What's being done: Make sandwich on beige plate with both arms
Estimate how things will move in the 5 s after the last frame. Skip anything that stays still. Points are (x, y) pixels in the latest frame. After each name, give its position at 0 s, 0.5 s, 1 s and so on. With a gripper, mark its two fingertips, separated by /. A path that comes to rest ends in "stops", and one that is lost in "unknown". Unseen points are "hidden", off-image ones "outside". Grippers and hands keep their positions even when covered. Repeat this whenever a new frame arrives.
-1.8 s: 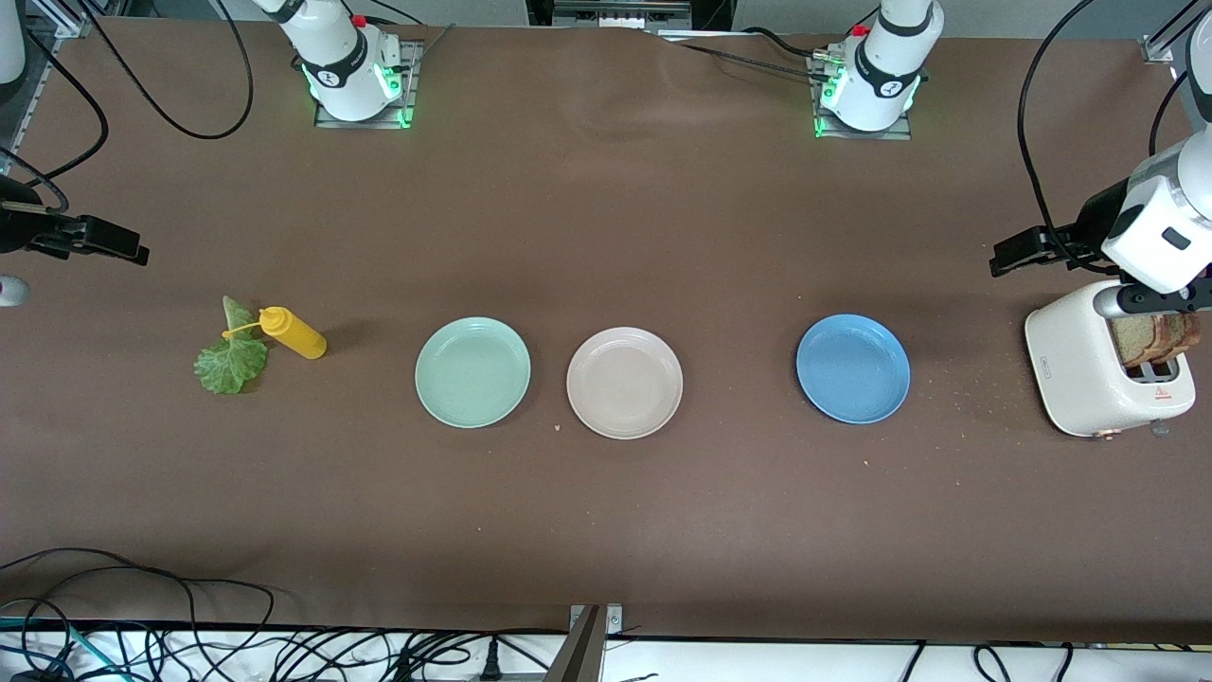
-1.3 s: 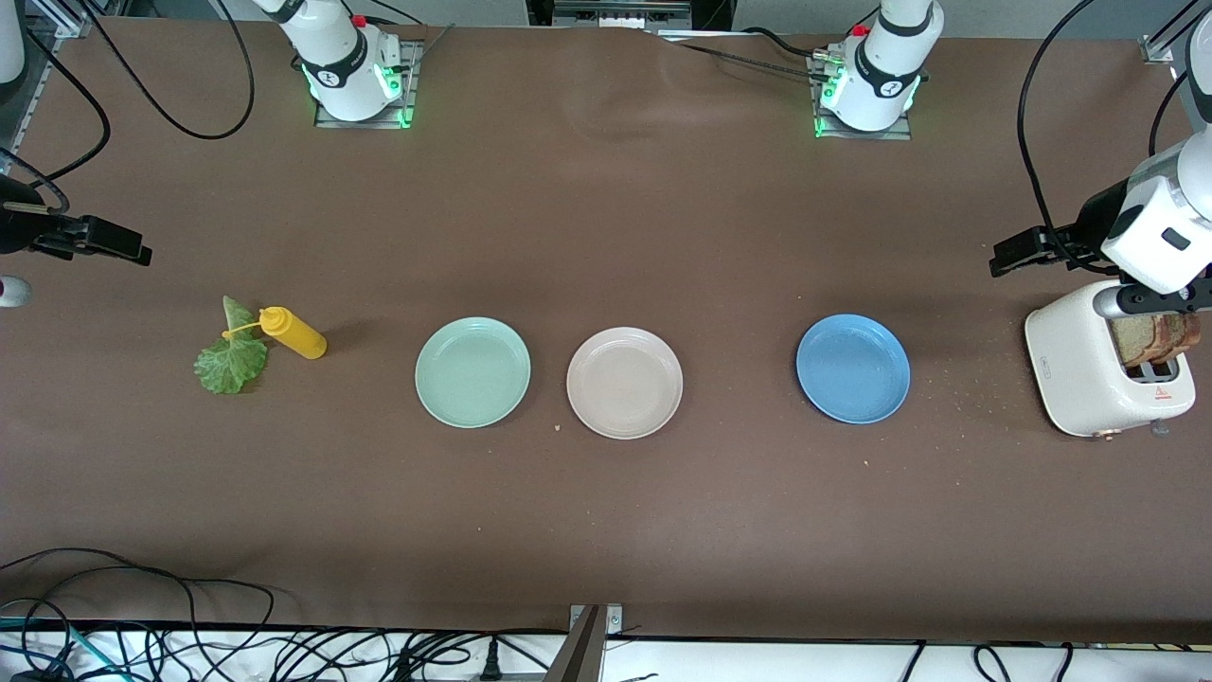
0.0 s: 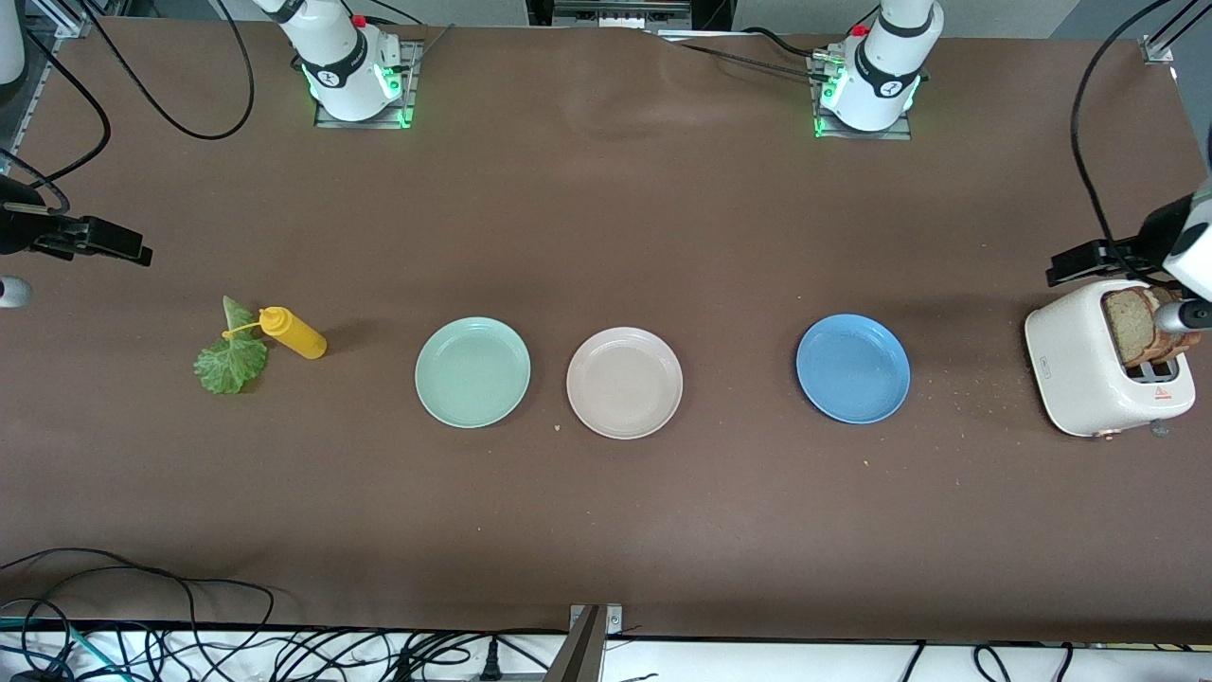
robot's left gripper: (1051, 278)/(1123, 272) (1097, 295)/(1164, 288) (1117, 307)/(1180, 297) (1140, 325)/(1210, 314) (1143, 338)/outside (1133, 344)/(1201, 339) (1111, 349)/(1175, 345) (1105, 336)/(1166, 331) (1110, 321)/(1144, 320) (1141, 312)/(1151, 312) (1155, 294)/(1165, 294)

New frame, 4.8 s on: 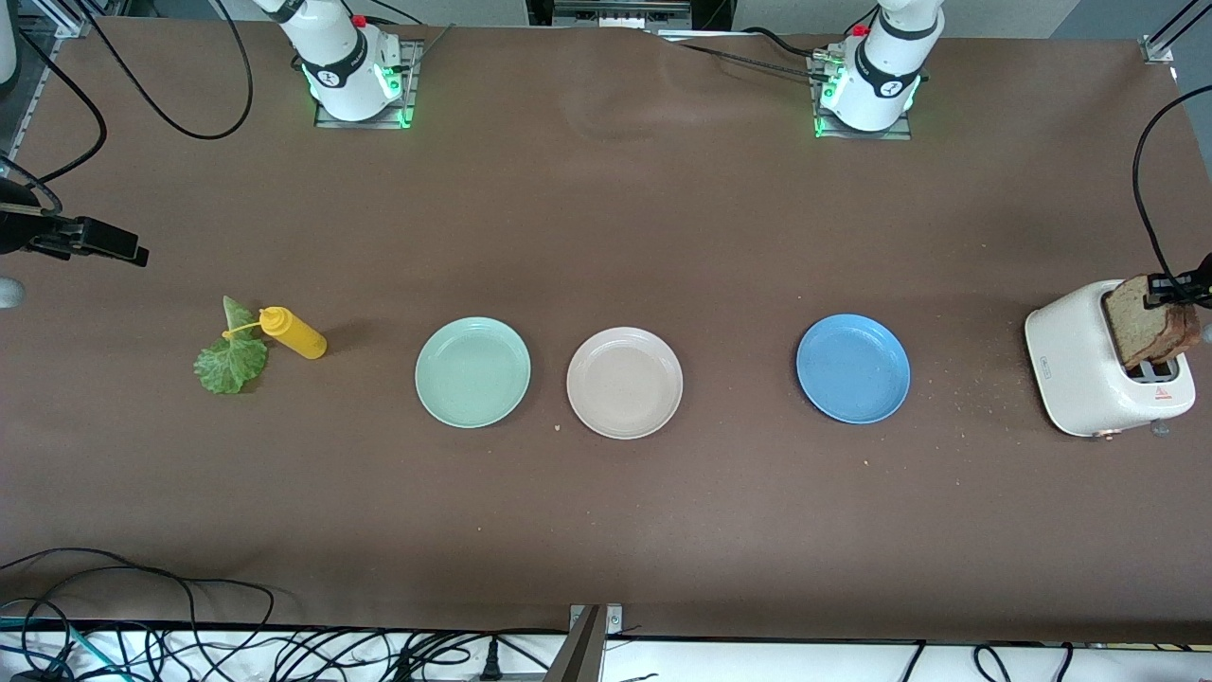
light brown bread slice: (1138, 320) (1100, 314) (935, 325) (790, 341) (683, 357) (623, 373) (623, 391) stops
robot's left gripper: (1146, 303)/(1156, 303) (1128, 290)/(1135, 291) (957, 309)/(962, 311) (811, 323)/(814, 325) (687, 342)/(690, 343) (639, 360)/(642, 361) (632, 382)/(644, 385) (628, 391)/(658, 396) (653, 406)/(686, 408) (720, 422)/(757, 420) (880, 432)/(927, 430)
robot's right gripper: (71, 253)/(141, 259) (71, 253)/(141, 259) (76, 254)/(145, 260) (61, 254)/(128, 259) (59, 254)/(126, 258) (61, 253)/(127, 257) (61, 254)/(128, 257) (63, 254)/(129, 257) (64, 253)/(131, 257) (101, 269)/(166, 272) (128, 307)/(190, 312)

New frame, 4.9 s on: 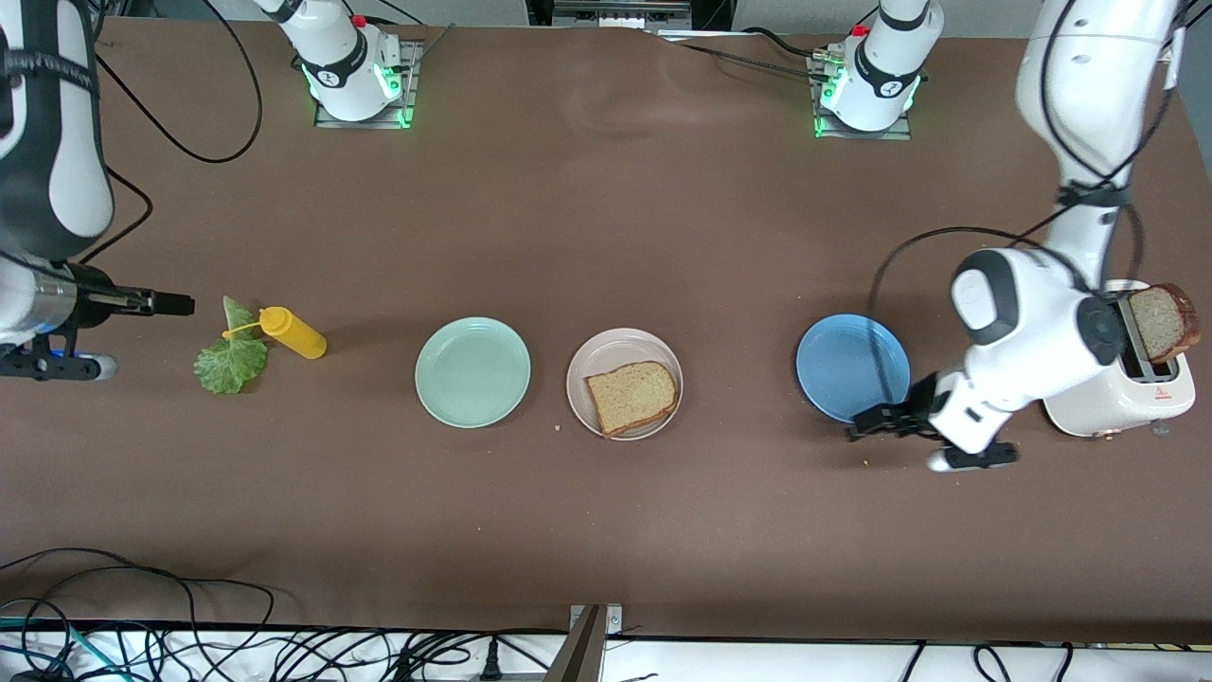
green lettuce leaf: (231, 356) (231, 356) (231, 356) (231, 356) (231, 356) (231, 356) (223, 360) (181, 362) (177, 380) (307, 403) (490, 415)
robot's left gripper: (847, 435)/(891, 432) (979, 406)/(1036, 401) (998, 365)/(1060, 362) (1003, 343)/(1066, 339) (1015, 287)/(1083, 284) (1017, 272)/(1088, 270) (1022, 262)/(1093, 260) stops
robot's right gripper: (123, 301)/(187, 306) (150, 319)/(207, 326) (179, 313)/(230, 320) (185, 317)/(233, 322) (198, 315)/(245, 319) (214, 315)/(242, 317) (228, 318)/(230, 318) (176, 313)/(178, 313) (146, 317)/(149, 316) (297, 346)/(299, 345) (473, 375)/(475, 373)

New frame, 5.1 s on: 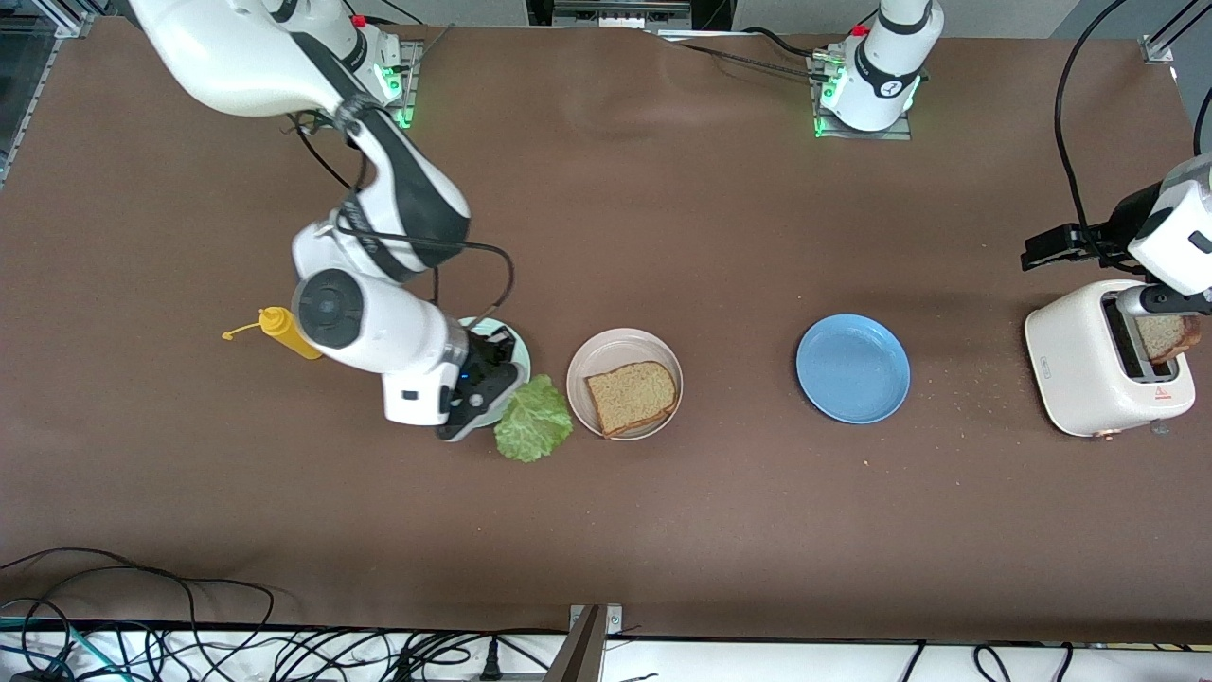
green lettuce leaf: (532, 417) (618, 398) (640, 391) (634, 400) stops
robot's left gripper: (1025, 262)/(1096, 260) (1026, 262)/(1097, 260) (1027, 263)/(1098, 260) (1027, 263)/(1098, 260) (1026, 263)/(1097, 260) (1027, 263)/(1098, 260) (1030, 263)/(1100, 260) (1038, 264)/(1109, 259) (1065, 290)/(1131, 280) (1109, 334)/(1179, 326) (1152, 337)/outside
robot's right gripper: (498, 378)/(500, 376) (573, 373)/(574, 371) (594, 372)/(595, 371) (590, 386)/(591, 385) (583, 396)/(601, 372) (564, 409)/(595, 369) (468, 385)/(515, 346) (269, 363)/(335, 336) (112, 350)/(181, 335) (129, 358)/(165, 321) (204, 355)/(215, 306)

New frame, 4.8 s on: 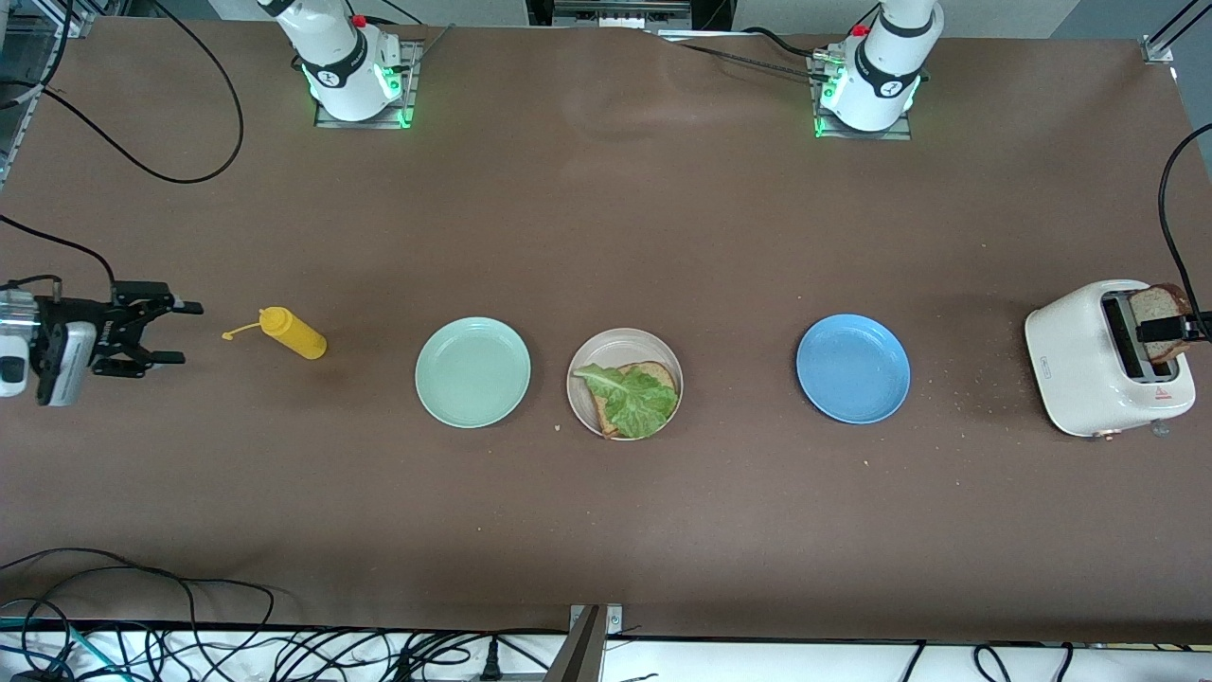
yellow mustard bottle: (290, 332) (290, 332) (290, 332) (290, 332) (292, 332) (305, 332) (373, 342) (441, 352) (494, 355) (514, 345) (528, 343)
robot's left gripper: (1140, 334)/outside (1168, 339)/outside (1154, 339)/outside (1148, 331)/(1198, 328) (1173, 322)/(1199, 321) (1188, 318)/(1195, 318) (1184, 321)/(1191, 321) (1184, 324)/(1190, 323) (1186, 316)/(1193, 316) (1200, 315)/(1207, 315) outside
robot's right gripper: (181, 356)/(199, 311) (230, 359)/(234, 308) (268, 349)/(266, 299) (284, 350)/(284, 302) (296, 356)/(297, 308) (316, 350)/(317, 329) (347, 377)/(348, 361) (403, 380)/(405, 370) (478, 359)/(481, 349) (488, 345)/(491, 336) (500, 346)/(503, 338)

